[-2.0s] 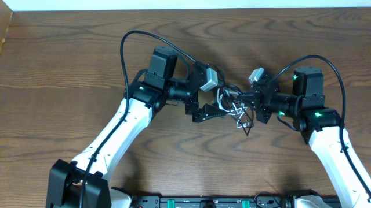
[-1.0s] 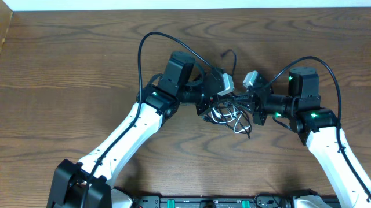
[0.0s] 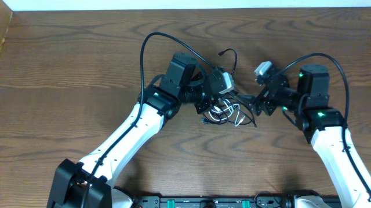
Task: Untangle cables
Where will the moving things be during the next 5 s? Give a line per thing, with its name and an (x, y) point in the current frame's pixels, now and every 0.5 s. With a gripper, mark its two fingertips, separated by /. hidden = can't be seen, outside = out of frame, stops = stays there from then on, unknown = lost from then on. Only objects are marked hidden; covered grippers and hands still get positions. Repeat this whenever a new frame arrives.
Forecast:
black cable: (230, 105) (239, 104) (235, 100) (237, 98) (237, 103) (235, 103) (232, 103) (232, 102) (233, 99) (239, 95) (245, 90)
white cable: (226, 112) (235, 113) (231, 109) (233, 107) (233, 110) (232, 112) (230, 112) (229, 111) (231, 106) (236, 103) (241, 100)
robot's left gripper: (229, 92)/(229, 93) (239, 93)/(239, 95) (235, 87)/(235, 88) (235, 88)/(236, 89) (239, 93)/(239, 95) (241, 99)/(241, 100) (236, 94)/(236, 95) (234, 90)/(235, 91) (230, 75)/(230, 76) (232, 76)/(232, 77) (208, 87)/(209, 88)
robot's right gripper: (239, 95)/(256, 76) (245, 95)/(260, 79) (242, 96)/(256, 79) (244, 89)/(250, 81) (241, 93)/(247, 81) (240, 93)/(243, 85) (240, 91)/(241, 89) (240, 92)/(240, 92) (245, 85)/(245, 85) (252, 79)/(252, 79) (267, 62)/(267, 62)

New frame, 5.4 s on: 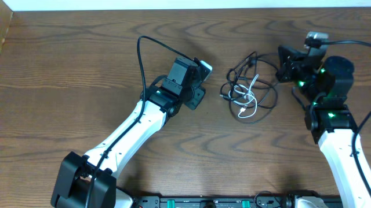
black cable: (250, 86) (258, 82) (257, 81) (257, 81) (259, 80) (272, 64) (271, 66) (265, 58) (263, 64) (261, 68) (260, 69)
white cable: (245, 97) (250, 96) (250, 95) (250, 95) (255, 85) (267, 52) (268, 55) (260, 44) (254, 52) (248, 58) (246, 58)
robot's left gripper: (197, 86)/(198, 87) (206, 84)/(207, 85) (201, 79)/(214, 90) (200, 79)/(215, 91) (198, 77)/(217, 93) (197, 76)/(218, 94) (197, 76)/(218, 94) (204, 70)/(224, 89) (214, 58)/(237, 73) (223, 61)/(243, 76) (224, 69)/(243, 83)
robot's right gripper: (280, 47)/(280, 47) (283, 53)/(283, 53) (257, 84)/(270, 86) (258, 84)/(259, 84) (258, 73)/(258, 73) outside (273, 3)/(273, 3) outside outside outside outside

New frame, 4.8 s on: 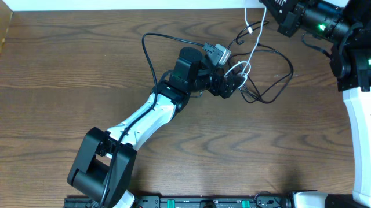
black cable: (260, 69) (260, 69) (261, 66) (262, 66) (261, 65) (245, 64) (186, 63) (179, 59) (201, 51) (216, 51) (223, 56)
white cable: (245, 59) (249, 55) (254, 55) (256, 55) (254, 56) (236, 57) (174, 51) (149, 56) (173, 52) (197, 52) (207, 55)
robot's left gripper: (225, 65)/(244, 80) (223, 71)/(242, 85) (221, 80)/(239, 92) (229, 76)/(246, 90) (241, 86)/(242, 87) (213, 81)/(213, 81) (139, 72)/(140, 72) (136, 74)/(137, 74) (175, 57)/(176, 57) (203, 61)/(204, 61) (207, 56)/(207, 57)
robot's right gripper: outside outside outside outside outside outside outside (312, 14)/(312, 14) (254, 35)/(261, 31) (221, 49)/(227, 41) (219, 41)/(229, 42)

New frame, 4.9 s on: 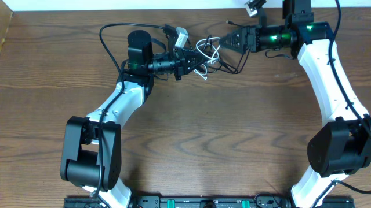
black cable: (223, 56) (224, 57) (222, 59) (219, 61) (211, 62) (227, 62) (231, 64) (233, 68) (232, 73) (223, 76) (202, 72)
white cable: (207, 55) (208, 55) (196, 59) (184, 63) (182, 64) (210, 58) (213, 63) (216, 64) (219, 62) (218, 62) (179, 73)
robot's left gripper: (207, 57)/(207, 57) (209, 57)/(209, 58) (209, 57)/(209, 58) (171, 72)/(172, 72) (181, 64)/(181, 64) (208, 54)/(208, 54) (216, 58)/(216, 58) (221, 62)/(221, 63) (206, 81)/(206, 81) (185, 85)/(185, 85) (156, 84)/(157, 84)
robot's right gripper: (221, 42)/(231, 41) (212, 45)/(215, 45) (216, 44)/(216, 44) (269, 28)/(269, 28) (267, 32)/(272, 34) (231, 52)/(243, 42) (218, 60)/(228, 43) (224, 50)/(224, 50) (243, 35)/(243, 35) (280, 27)/(280, 27) (316, 29)/(316, 29)

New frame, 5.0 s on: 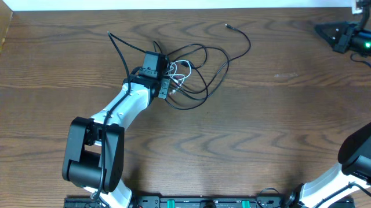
black cable: (202, 72) (219, 64) (233, 64) (238, 72) (238, 72) (238, 72) (235, 71) (228, 70) (225, 68) (237, 67) (247, 76)
white cable: (179, 73) (200, 70) (216, 68) (221, 73) (220, 70) (220, 72) (219, 67) (207, 67) (200, 67) (221, 61) (236, 70)
robot's left gripper: (156, 84)/(157, 84) (196, 68)/(197, 69) (218, 61)/(218, 61) (222, 68)/(222, 69) (222, 68)/(222, 69) (221, 63)/(221, 64) (212, 61)/(212, 62) (196, 68)/(196, 68) (191, 62)/(191, 62) (217, 51)/(218, 51) (238, 66)/(238, 67)
robot's right gripper: (316, 29)/(316, 29) (273, 39)/(282, 33) (239, 53)/(248, 42) (234, 60)/(243, 41) (227, 61)/(230, 50) (231, 55)/(232, 54) (242, 51)/(242, 51) (264, 43)/(264, 43) (281, 47)/(291, 39) (253, 64)/(262, 43) (247, 65)/(255, 42)

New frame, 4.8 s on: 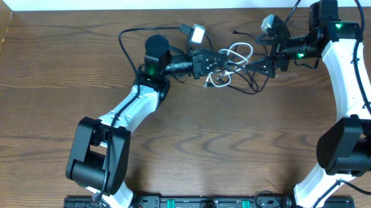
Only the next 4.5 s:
black cable: (240, 70) (253, 80) (245, 73) (224, 65) (224, 65) (230, 70) (232, 74) (236, 73) stops
white cable: (230, 63) (240, 75) (231, 66) (203, 64) (203, 67) (214, 71) (216, 74) (222, 75) (227, 75) (229, 75)
robot's left gripper: (227, 58)/(228, 58) (242, 71)/(242, 71) (226, 60)/(226, 60) (188, 48)/(189, 49) (198, 52)/(198, 52) (214, 49)/(215, 50) (215, 48)/(215, 48) (226, 51)/(226, 51) (227, 46)/(227, 47) (229, 47)/(229, 47)
robot's right gripper: (247, 66)/(255, 43) (248, 62)/(253, 46) (252, 54)/(252, 54) (297, 44)/(297, 44) (291, 48)/(295, 42) (255, 63)/(263, 43) (244, 66)/(251, 42) (239, 67)/(246, 43) (235, 68)/(240, 45) (234, 60)/(235, 55)

